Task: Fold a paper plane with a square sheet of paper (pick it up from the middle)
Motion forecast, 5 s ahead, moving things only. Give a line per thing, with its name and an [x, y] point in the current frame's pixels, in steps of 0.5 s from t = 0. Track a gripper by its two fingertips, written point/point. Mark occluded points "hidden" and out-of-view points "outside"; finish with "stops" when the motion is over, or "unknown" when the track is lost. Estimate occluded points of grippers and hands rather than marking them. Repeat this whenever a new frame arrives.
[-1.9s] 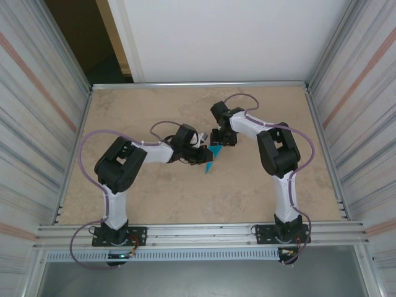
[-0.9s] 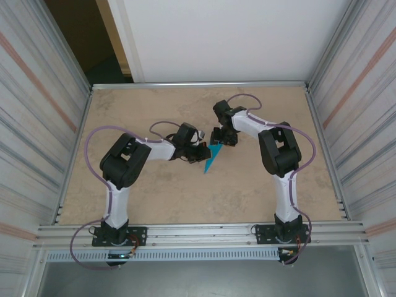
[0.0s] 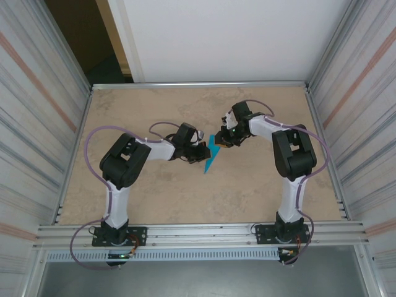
robot's left gripper: [210, 157]/[211, 157] [210, 157]/[210, 157] [209, 158]/[209, 157] [209, 158]/[209, 157] [209, 158]/[209, 157] [215, 153]/[215, 153] [213, 158]/[213, 157] [207, 165]/[207, 165] [201, 172]/[201, 172] [196, 178]/[197, 178] [175, 149]/[185, 146]
robot's right gripper: [214, 144]/[216, 144] [216, 143]/[218, 144] [224, 131]/[226, 132] [214, 141]/[215, 141] [213, 147]/[213, 147] [213, 147]/[213, 147] [213, 147]/[213, 147] [213, 148]/[214, 148] [213, 148]/[214, 148] [213, 148]/[213, 148] [209, 137]/[220, 141]

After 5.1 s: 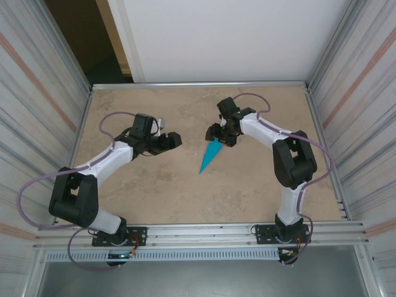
blue paper plane: [212, 151] [212, 151] [212, 151] [212, 151] [197, 142] [193, 142] [197, 146] [201, 147] [204, 148] [206, 147] [206, 144]
robot's left gripper: [169, 147]/[181, 143] [158, 147]/[175, 142] [157, 146]/[174, 142] [158, 146]/[175, 142] [152, 148]/[166, 139] [158, 149]/[168, 139] [180, 153]/[189, 147] [188, 150]/[194, 146] [193, 150]/[197, 146] [196, 146]/[196, 146] [193, 145]/[193, 145]
robot's right gripper: [209, 140]/[221, 143] [204, 147]/[216, 151] [209, 149]/[219, 153] [214, 150]/[217, 151] [208, 141]/[208, 141] [198, 141]/[198, 141] [207, 144]/[207, 144] [210, 146]/[211, 147] [211, 147]/[212, 147] [214, 145]/[214, 145] [218, 144]/[219, 145]

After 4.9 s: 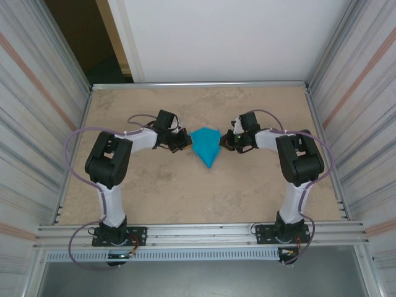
blue paper plane: [206, 144] [204, 145] [204, 146] [204, 146] [205, 144] [209, 135] [214, 127] [219, 124] [220, 126] [219, 124] [219, 121]
robot's left gripper: [193, 145]/[193, 144] [193, 144]/[194, 144] [194, 144]/[194, 144] [194, 144]/[194, 144] [194, 144]/[194, 144] [192, 145]/[195, 144] [172, 143]/[181, 137] [162, 148]/[177, 140] stops
robot's right gripper: [218, 144]/[219, 144] [215, 146]/[221, 148] [205, 152]/[211, 153] [197, 153]/[207, 153] [201, 155]/[209, 155] [204, 155]/[208, 155] [218, 142]/[218, 142] [219, 130]/[220, 130] [219, 134]/[225, 133] [218, 131]/[225, 131] [218, 128]/[225, 128]

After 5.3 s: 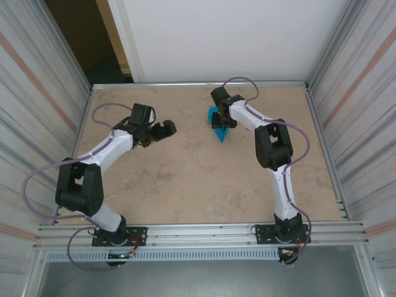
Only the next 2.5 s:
robot's left gripper: [156, 139]/[173, 131] [129, 128]/[150, 120] [110, 143]/[132, 138] [117, 141]/[138, 141] [122, 140]/[142, 141] [123, 138]/[143, 140]
robot's right gripper: [217, 125]/[227, 125] [243, 112]/[265, 115] [286, 141]/[307, 151] [277, 138]/[297, 145] [268, 137]/[288, 141] [268, 136]/[288, 139]

